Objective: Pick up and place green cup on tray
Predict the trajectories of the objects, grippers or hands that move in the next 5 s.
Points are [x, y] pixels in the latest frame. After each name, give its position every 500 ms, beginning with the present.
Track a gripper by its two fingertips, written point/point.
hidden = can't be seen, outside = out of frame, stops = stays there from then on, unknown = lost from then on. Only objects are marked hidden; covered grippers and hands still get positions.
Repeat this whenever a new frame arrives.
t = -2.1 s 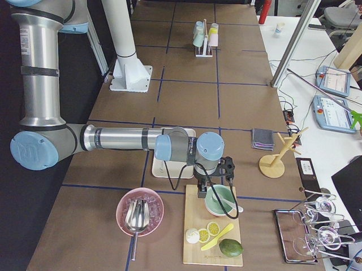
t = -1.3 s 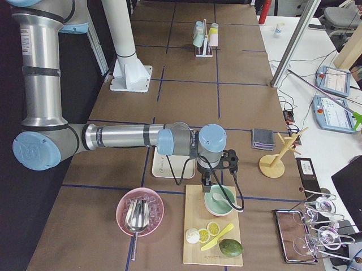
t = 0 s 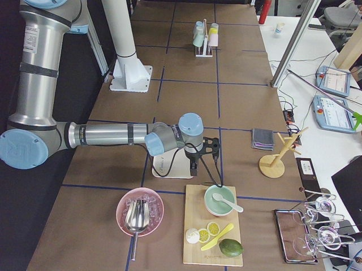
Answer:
robot's right gripper: [195, 156]/[194, 173] [183, 160]/[182, 176] [179, 165]/[178, 181] [177, 166]/[176, 182] [175, 171]/[174, 186] [173, 170]/[172, 182] [173, 171]/[172, 182] [174, 174]/[173, 182] [175, 176]/[174, 180] stops

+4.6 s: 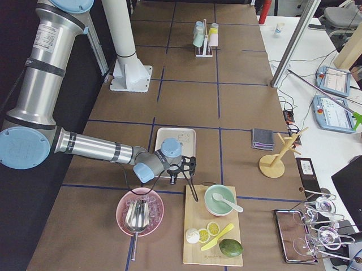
cream rectangular tray: [174, 153] [175, 152] [175, 152] [177, 148] [184, 133] [195, 110] [202, 92] [197, 86] [193, 81] stops
robot's right gripper: [175, 176]/[175, 180] [175, 176]/[175, 180] [175, 176]/[175, 177] [176, 171]/[176, 172] [182, 160]/[182, 161] [201, 133]/[201, 134] [201, 109]/[201, 110] [197, 97]/[197, 97] [192, 93]/[192, 94] [191, 93]/[191, 94] [193, 86]/[192, 95]

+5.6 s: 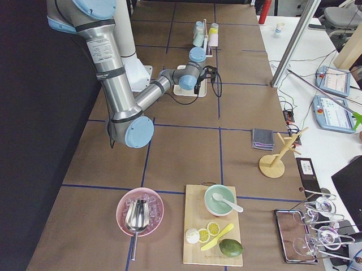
robot's left gripper: outside outside outside [203, 0]/[192, 7] [199, 8]/[189, 13] [198, 17]/[190, 16] [195, 28]/[189, 24] [195, 33]/[190, 27] [196, 36]/[191, 29] [199, 36]/[193, 30] [203, 36]/[197, 30]
robot's right gripper: [199, 81]/[197, 93] [207, 86]/[205, 99] [209, 98]/[209, 111] [210, 103]/[209, 116] [210, 106]/[209, 119] stops

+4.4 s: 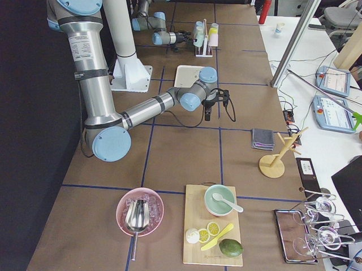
pale green cup: [199, 40] [199, 40] [199, 40] [199, 40] [199, 40] [200, 37] [201, 35] [201, 33] [201, 29] [201, 25] [202, 20]
robot's left gripper: [198, 36]/[193, 30] [202, 36]/[196, 30] [205, 35]/[199, 29] [205, 39]/[199, 33] [205, 40]/[200, 35] [206, 38]/[201, 34] [206, 36]/[202, 32] [206, 34]/[202, 30] [206, 32]/[201, 28] [205, 29]/[201, 24] [207, 21]/[202, 18]

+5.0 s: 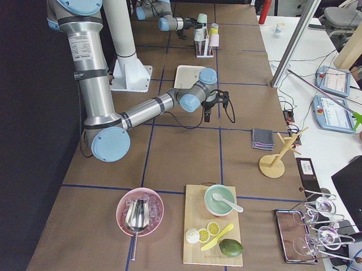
pale green cup: [202, 20] [199, 26] [197, 32] [195, 39] [198, 45] [200, 51] [201, 57] [202, 62] [202, 66] [201, 69] [199, 70]
robot's left gripper: [207, 21]/[202, 18] [209, 16]/[203, 17] [203, 25]/[196, 31] [200, 34]/[193, 42] [202, 44]/[196, 50] [206, 47]/[200, 52] [208, 53]/[203, 58] [209, 58]/[204, 63] [208, 63]/[203, 68] [204, 66]/[199, 71] [203, 67]/[198, 72]
robot's right gripper: [208, 108]/[207, 121] [210, 108]/[209, 121] [212, 108]/[211, 121] [213, 108]/[212, 122] [214, 109]/[212, 122] [213, 115]/[212, 128] [213, 128]/[215, 143] [214, 143]/[218, 159] [214, 149]/[218, 165] [213, 150]/[217, 167] [212, 151]/[216, 168]

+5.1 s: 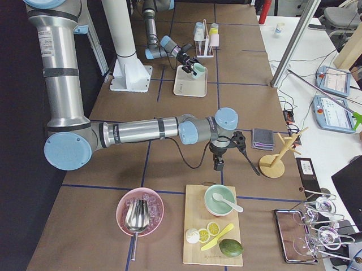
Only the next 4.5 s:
robot's left gripper: [203, 67]/[198, 72] [203, 67]/[197, 72] [203, 67]/[197, 72] [203, 65]/[195, 72] [202, 57]/[194, 64] [210, 42]/[202, 50] [218, 24]/[211, 31] [215, 5]/[210, 12] outside/[207, 3] outside
robot's right gripper: [212, 151]/[216, 168] [212, 152]/[216, 169] [212, 152]/[215, 169] [212, 152]/[215, 169] [212, 152]/[216, 169] [216, 156]/[220, 174] [215, 164]/[219, 183] [214, 167]/[218, 187] [215, 167]/[218, 186] [216, 165]/[220, 184]

